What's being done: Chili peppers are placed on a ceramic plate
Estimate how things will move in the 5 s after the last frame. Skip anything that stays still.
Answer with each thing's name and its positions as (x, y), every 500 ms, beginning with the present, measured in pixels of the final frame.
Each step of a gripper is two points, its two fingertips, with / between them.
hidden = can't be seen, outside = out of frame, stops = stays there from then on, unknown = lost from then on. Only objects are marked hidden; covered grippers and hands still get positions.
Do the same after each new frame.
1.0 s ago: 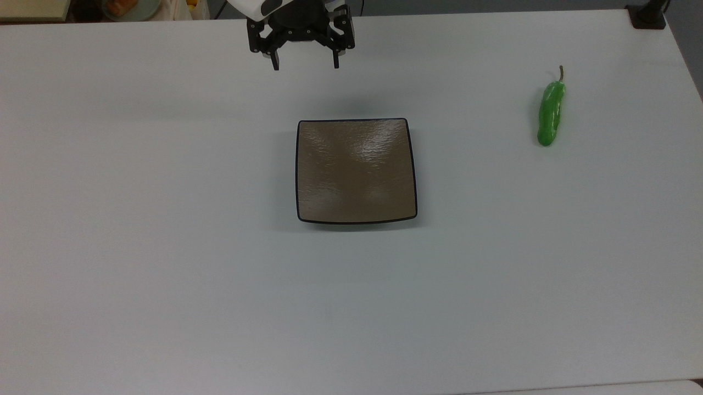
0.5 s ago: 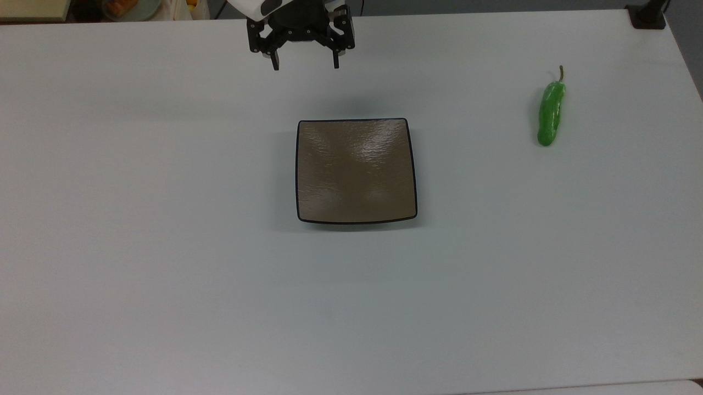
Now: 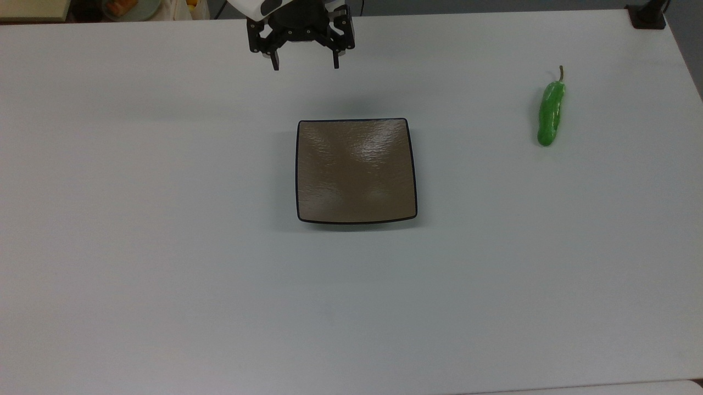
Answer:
gripper: (279, 69)/(336, 67) (283, 69)/(340, 67) (327, 64)/(383, 63) (391, 51)/(450, 50) (462, 56)/(520, 53) (506, 76)/(559, 70) (520, 91)/(568, 86) (525, 101)/(571, 96) (523, 110)/(563, 105) (537, 114)/(554, 111) (527, 96)/(544, 93)

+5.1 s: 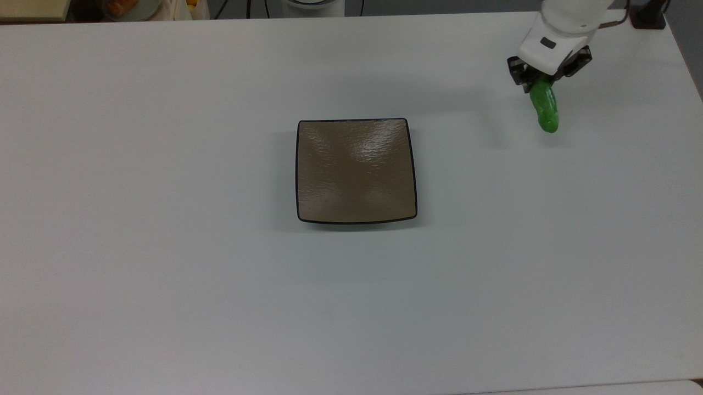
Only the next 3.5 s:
green chili pepper: (543, 101) (488, 129) (422, 155) (386, 166) (358, 182) stops
gripper: (520, 94)/(538, 91) (475, 121)/(493, 117) (411, 146)/(430, 143) (370, 157)/(392, 154) (353, 155)/(403, 149) (322, 153)/(377, 153) (303, 121)/(361, 126) (295, 76)/(353, 81)

